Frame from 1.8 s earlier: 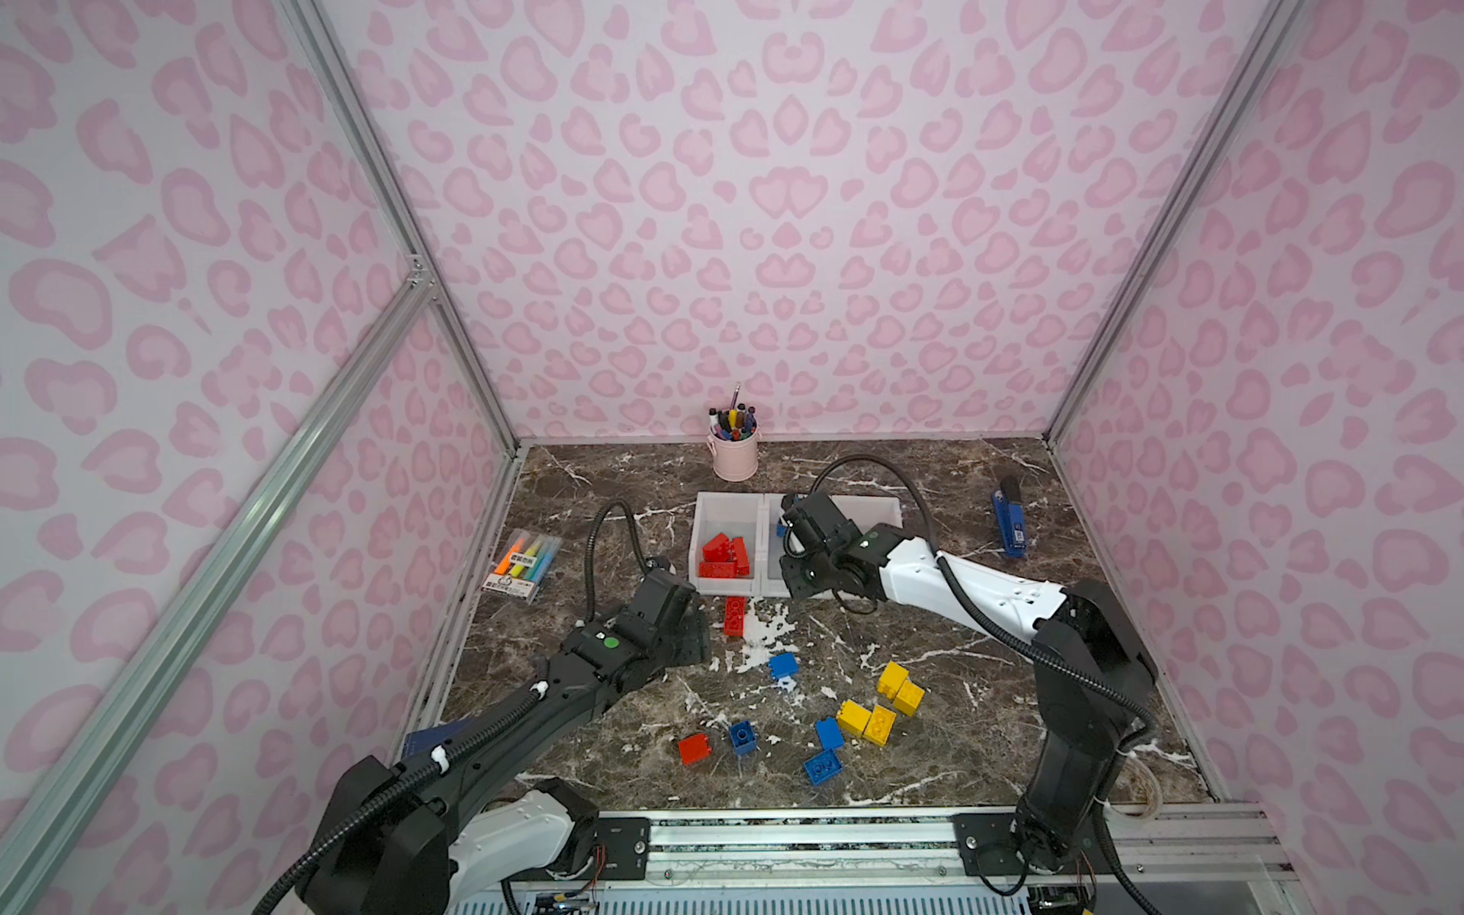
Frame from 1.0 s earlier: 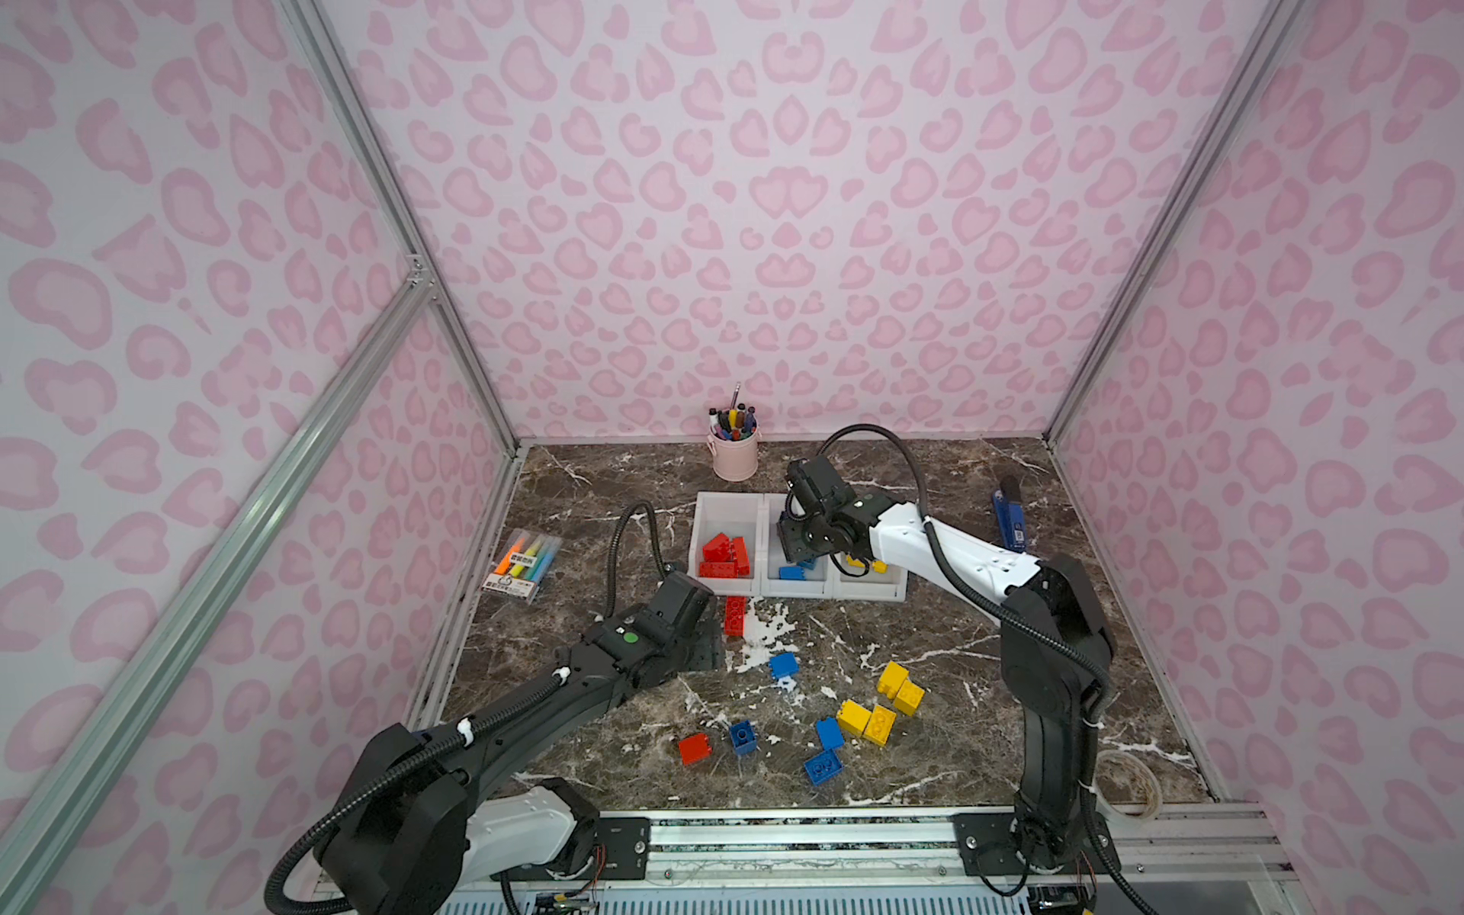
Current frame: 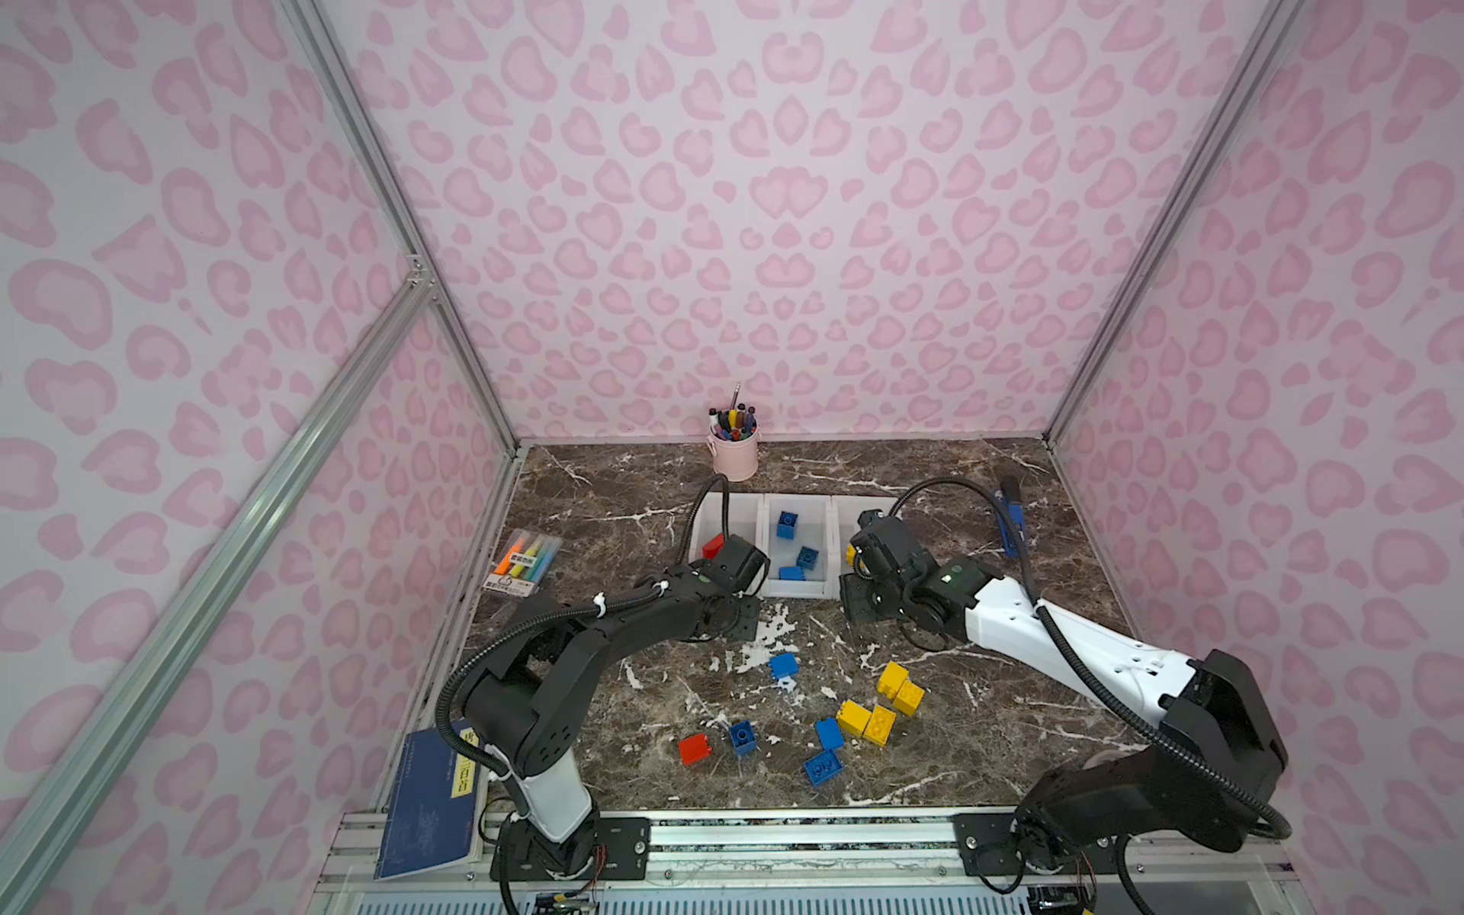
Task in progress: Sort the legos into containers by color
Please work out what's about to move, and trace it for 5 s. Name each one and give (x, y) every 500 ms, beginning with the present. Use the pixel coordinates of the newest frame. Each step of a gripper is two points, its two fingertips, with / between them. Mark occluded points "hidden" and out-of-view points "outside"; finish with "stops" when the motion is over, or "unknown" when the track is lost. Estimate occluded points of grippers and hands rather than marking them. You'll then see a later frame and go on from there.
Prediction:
robot's left gripper: (718, 617)/(751, 622) (727, 618)/(747, 621) (725, 634)/(743, 637) (735, 617)/(752, 620) (726, 537)/(743, 539) (720, 522)/(747, 526) (703, 544)/(735, 547) (680, 585)/(713, 585) (681, 608)/(716, 607) stops
robot's right gripper: (842, 595)/(879, 589) (843, 596)/(879, 591) (843, 597)/(880, 592) (844, 597)/(880, 592) (848, 597)/(884, 593) (854, 604)/(891, 600) (856, 610)/(893, 606) (875, 647)/(913, 645) (877, 667)/(915, 669) (865, 666)/(899, 668) (868, 667)/(889, 668)

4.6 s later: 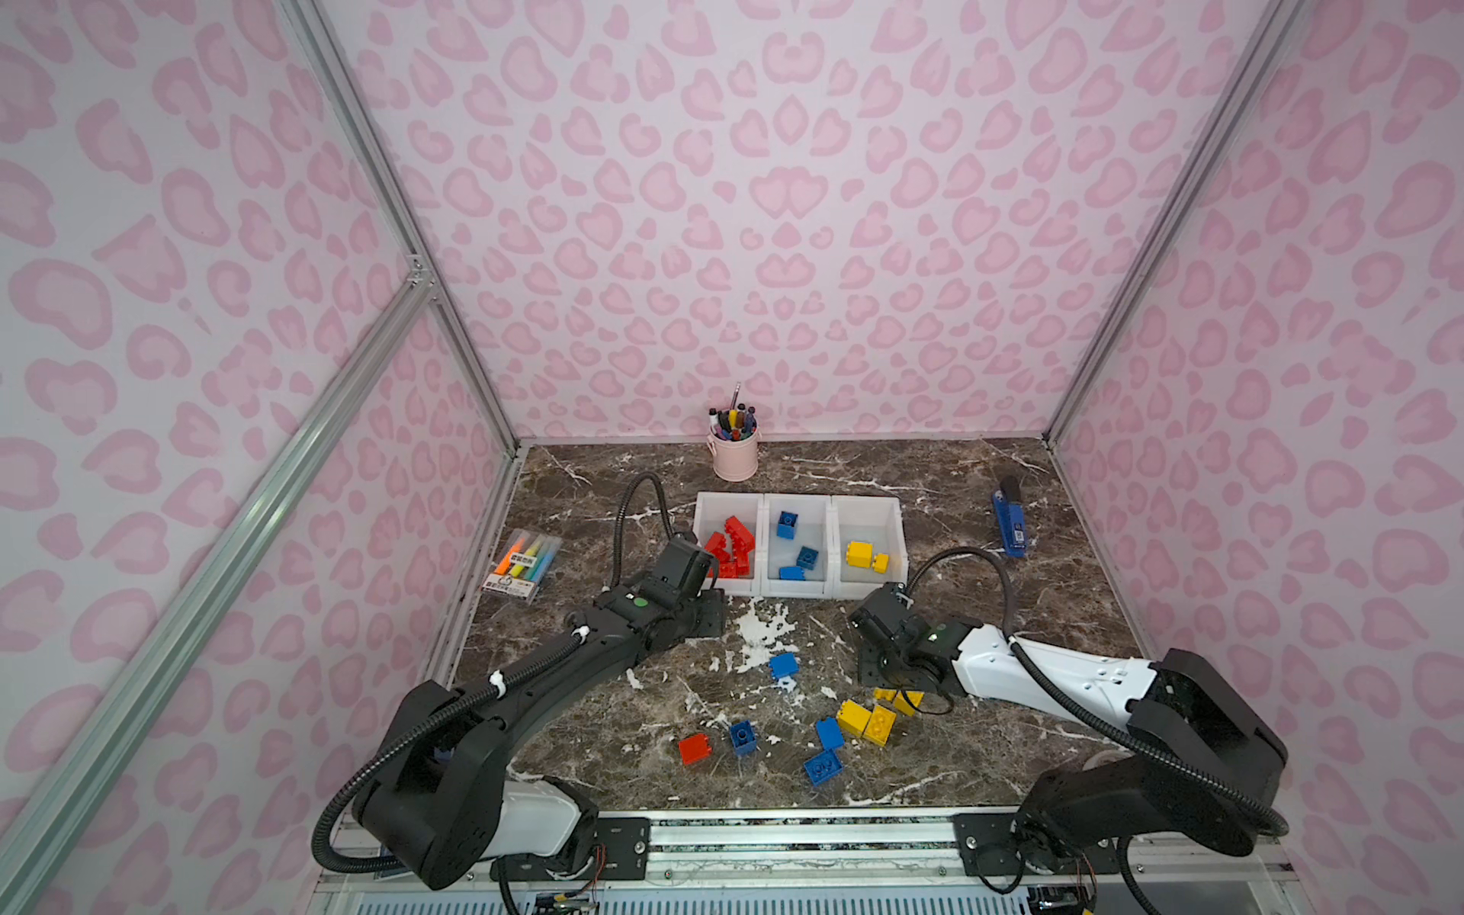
yellow lego brick: (887, 689) (885, 689) (876, 657) hidden (876, 538) hidden hidden hidden hidden hidden (874, 538)
robot's left gripper: (688, 610)/(722, 609) (687, 613)/(722, 612) (684, 610)/(720, 609) (691, 626)/(727, 626) (695, 635)/(731, 635) (700, 661)/(741, 664) (723, 714)/(769, 721) (724, 727)/(763, 732) (737, 729)/(759, 732) (742, 693)/(762, 696) (720, 553)/(738, 555)
robot's right gripper: (862, 665)/(894, 667) (870, 667)/(888, 668) (866, 621)/(884, 621) (858, 526)/(874, 526) (851, 516)/(887, 516) (860, 528)/(898, 528) (865, 541)/(903, 541) stops

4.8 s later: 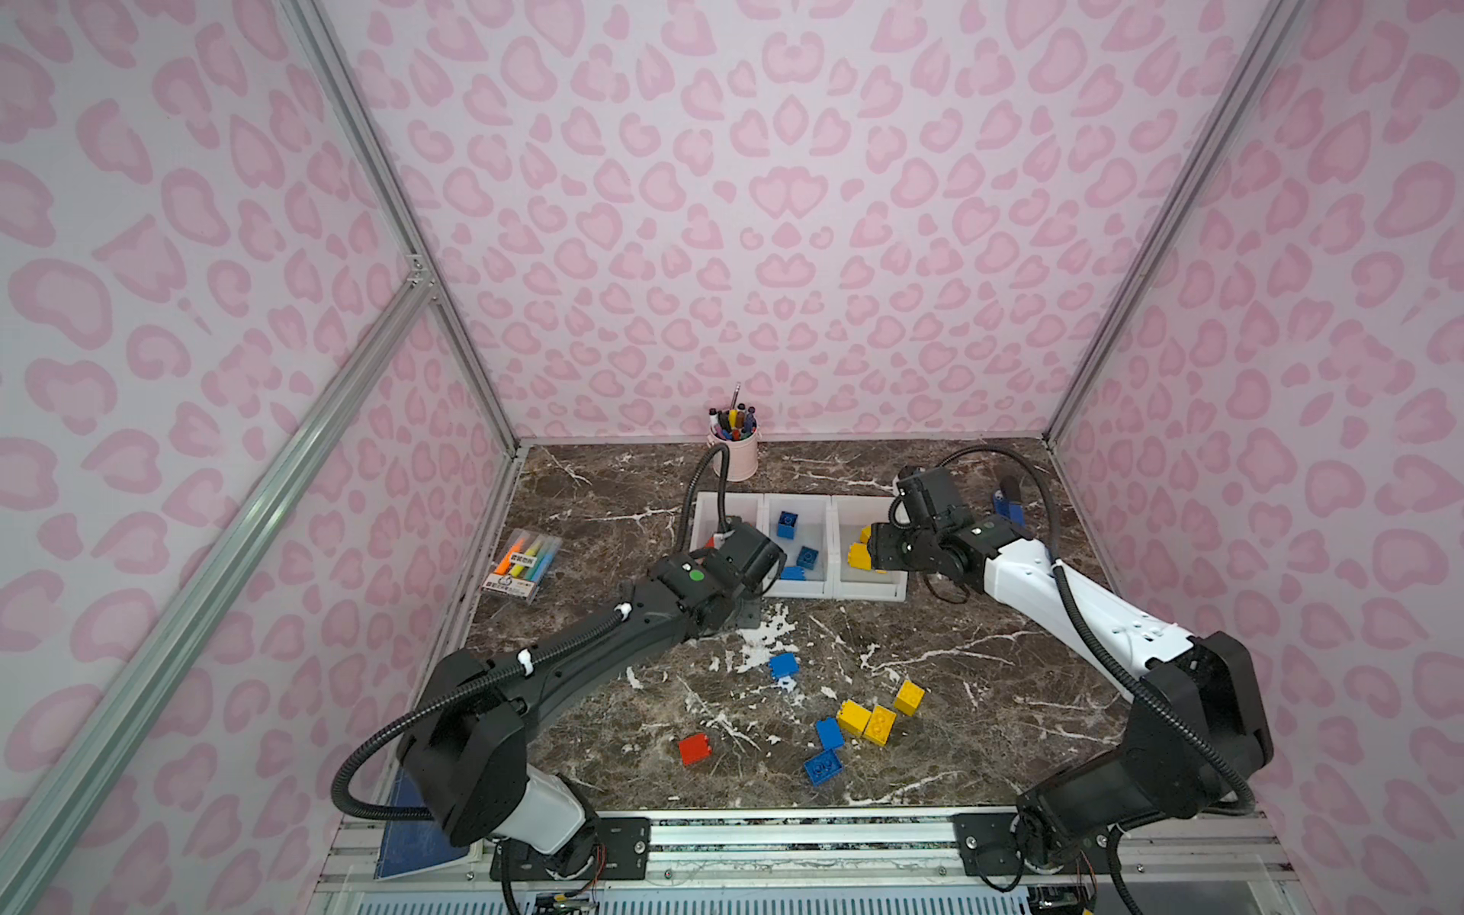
robot's left gripper: (723, 600)/(742, 601) (722, 527)/(740, 529) (760, 514)/(777, 516) (776, 518)/(809, 523) (771, 504)/(809, 510) (728, 537)/(769, 542) (682, 578)/(724, 577) (648, 601)/(692, 595) (644, 612)/(688, 605) (642, 619)/(685, 611) (637, 639)/(679, 629)
robot's right gripper: (869, 546)/(906, 546) (871, 556)/(909, 555) (874, 559)/(911, 558) (874, 558)/(913, 557) (874, 557)/(913, 556) (861, 581)/(899, 578) (826, 632)/(863, 623) (772, 661)/(809, 647) (771, 673)/(797, 662) (775, 657)/(796, 648) (784, 547)/(805, 541)

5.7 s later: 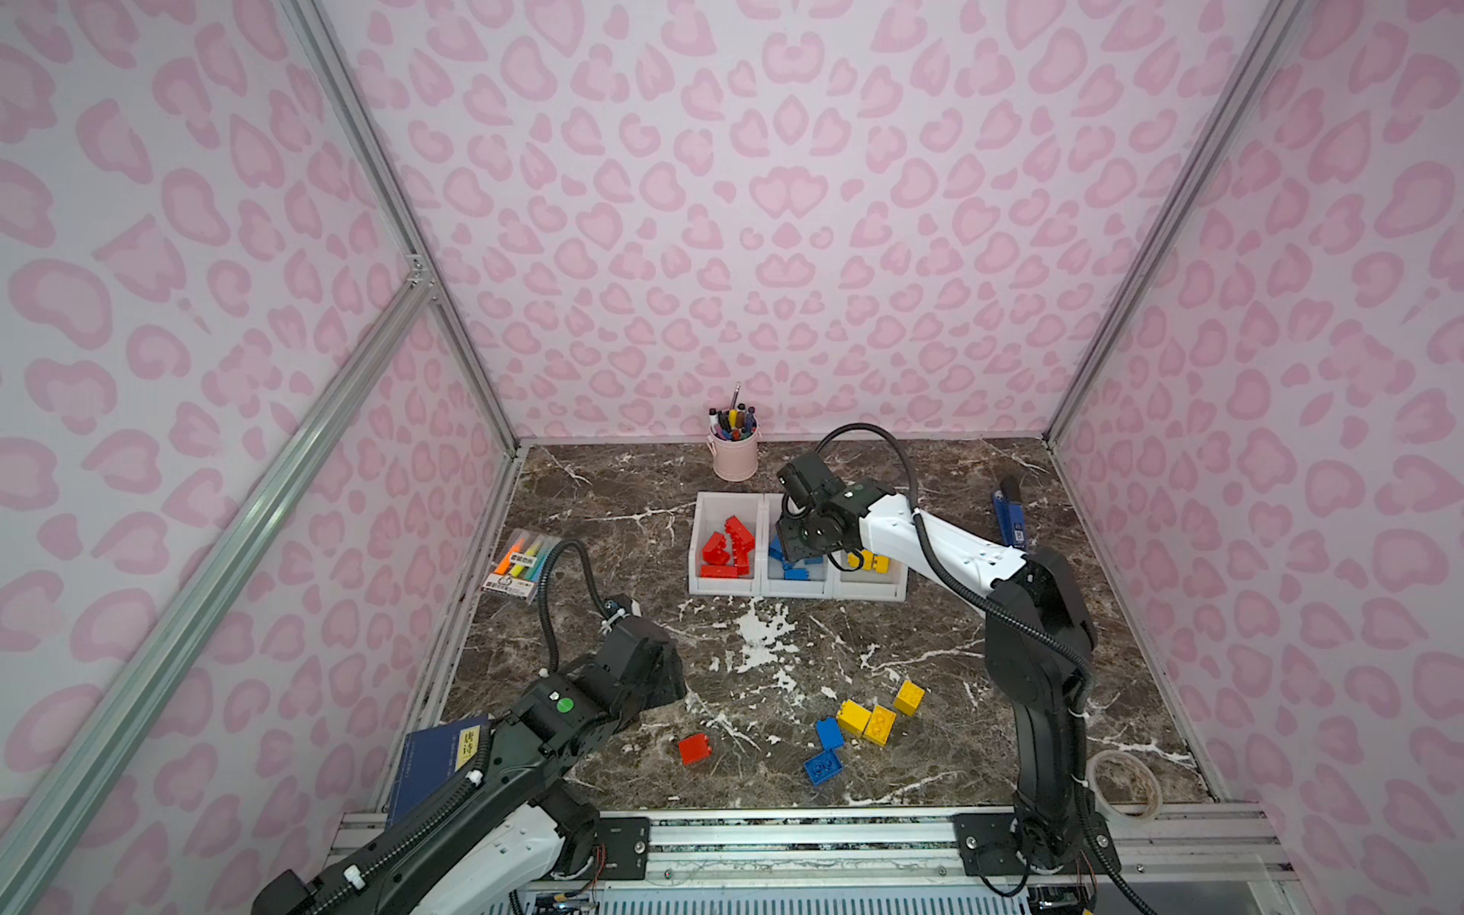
square red lego brick: (693, 748) (693, 748) hidden hidden hidden hidden hidden hidden hidden (730, 558) (730, 558)
robot's left gripper: (638, 673)/(680, 663) (659, 720)/(703, 714) (668, 743)/(714, 738) (686, 743)/(715, 742) (707, 710)/(735, 711) (711, 563)/(736, 563) (716, 541)/(743, 543) (705, 547)/(740, 547) (691, 578)/(727, 577) (686, 597)/(722, 594) (689, 611)/(726, 607)
robot's right gripper: (785, 545)/(818, 536) (797, 556)/(831, 547) (805, 565)/(840, 557) (807, 568)/(841, 559) (810, 565)/(845, 557) (836, 580)/(871, 573) (861, 611)/(898, 606) (874, 634)/(915, 632) (899, 668)/(941, 672) (892, 688)/(926, 694) (896, 689)/(916, 693)

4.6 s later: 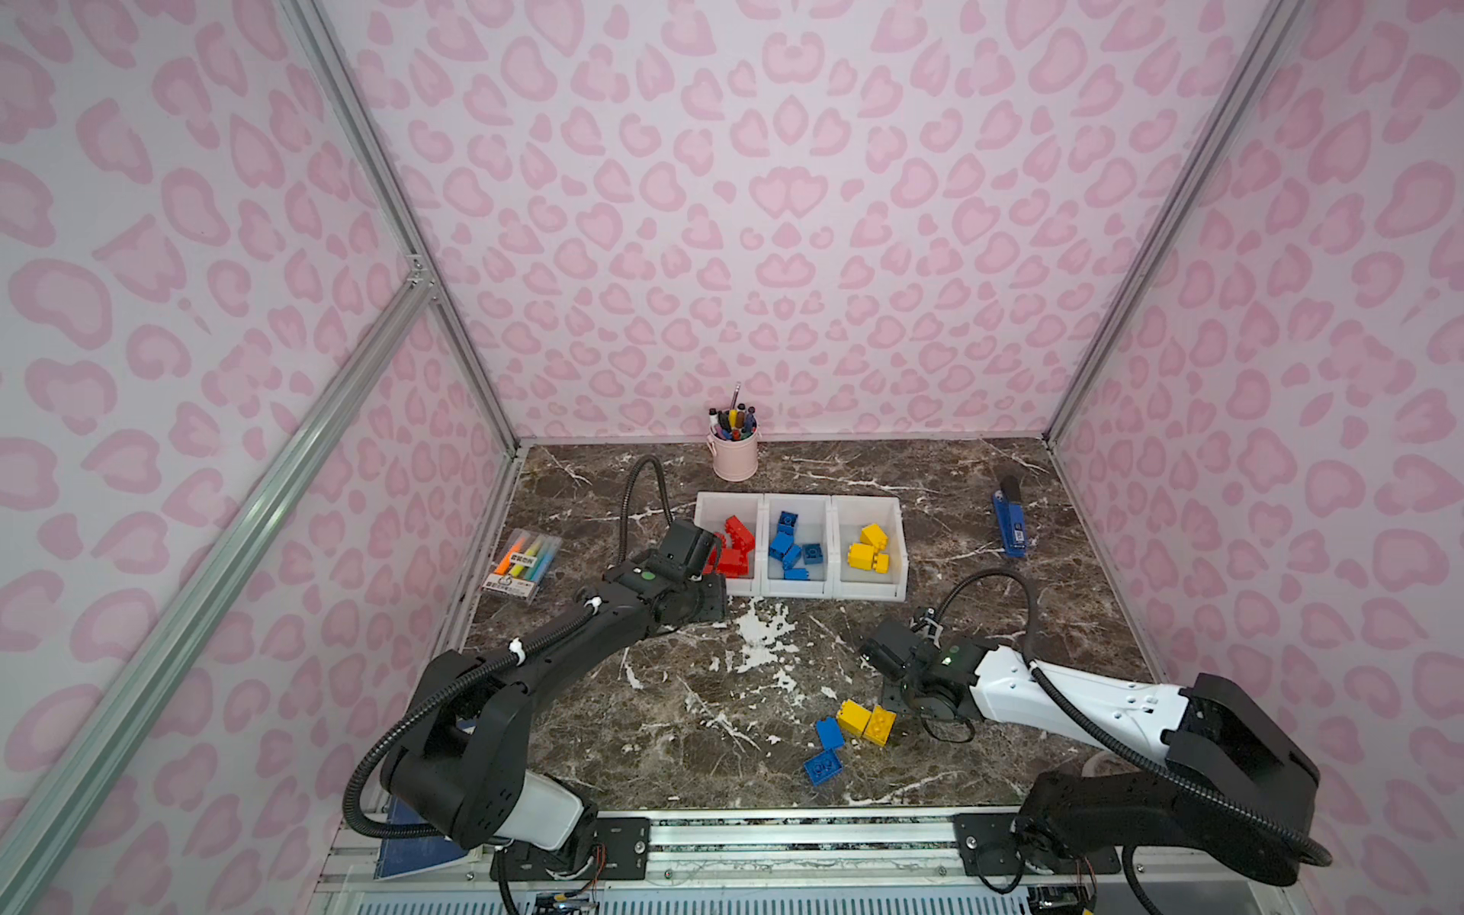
robot's left gripper: (686, 602)/(722, 599) (690, 613)/(727, 609) (692, 630)/(729, 626) (694, 641)/(732, 638) (702, 646)/(741, 645) (742, 650)/(781, 659) (816, 686)/(851, 711) (843, 699)/(875, 727) (842, 702)/(863, 720) (845, 611)/(868, 625) (860, 550)/(881, 564)
robot's right gripper: (895, 691)/(922, 695) (892, 677)/(911, 680) (871, 547)/(888, 549) (847, 525)/(876, 525) (848, 523)/(884, 523) (864, 535)/(901, 536) (904, 556)/(942, 561) (910, 562)/(948, 568) (910, 563)/(948, 569) (921, 556)/(958, 564) (932, 584)/(969, 593)

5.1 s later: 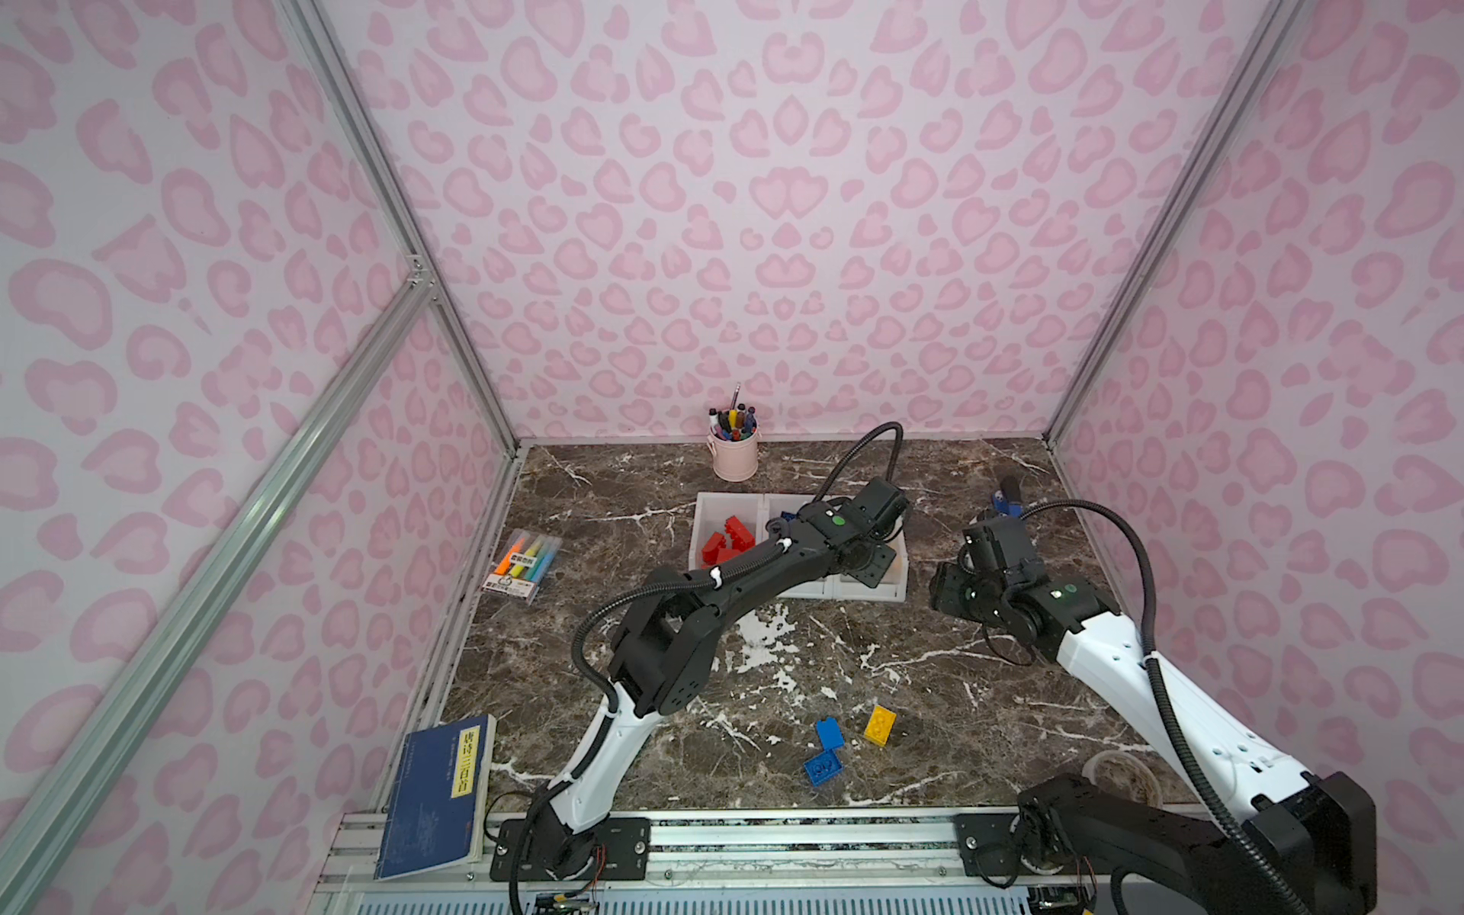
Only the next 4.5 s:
square blue lego brick: (828, 734) (828, 734) (828, 734) (828, 734) hidden hidden hidden hidden (814, 572) (814, 572)
robot's left gripper: (854, 550)/(878, 565) (842, 544)/(874, 563) (805, 549)/(839, 566) (726, 573)/(764, 583) (687, 597)/(726, 601) (683, 605)/(722, 607) (683, 613)/(723, 616) (688, 647)/(728, 651) (704, 659)/(744, 665) (713, 661)/(752, 670)
robot's right gripper: (931, 584)/(970, 593) (933, 590)/(971, 600) (913, 630)/(952, 637) (844, 684)/(882, 678) (813, 722)/(844, 712) (819, 730)/(837, 724) (816, 622)/(833, 619) (798, 535)/(814, 532) (800, 535)/(830, 530) (807, 532)/(839, 527)

